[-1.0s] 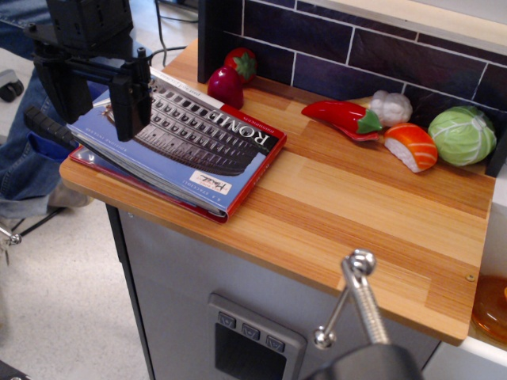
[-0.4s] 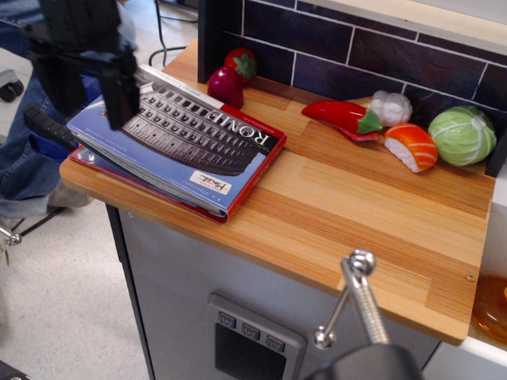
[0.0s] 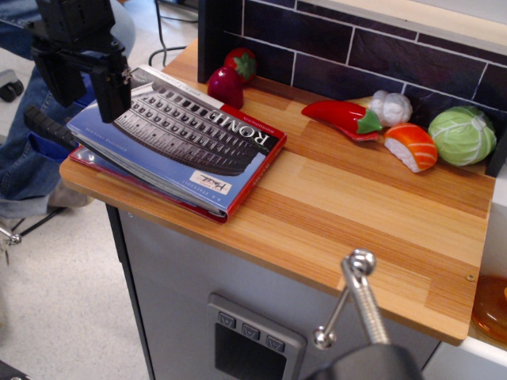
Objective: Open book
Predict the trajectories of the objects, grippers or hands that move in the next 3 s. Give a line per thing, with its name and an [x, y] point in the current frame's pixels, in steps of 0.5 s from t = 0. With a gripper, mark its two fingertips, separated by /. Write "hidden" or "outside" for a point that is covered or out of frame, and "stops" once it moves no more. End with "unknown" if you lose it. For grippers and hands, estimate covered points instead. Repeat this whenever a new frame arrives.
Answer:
Rome picture book: [179, 143] [179, 143] [179, 143] [179, 139] [179, 132] [209, 131] [249, 147]
black robot gripper: [71, 102]/[115, 118] [73, 107]/[112, 123] [77, 114]/[116, 132] [82, 99]/[128, 114] [90, 70]/[143, 78] [176, 73]/[241, 69] [282, 112]/[357, 100]

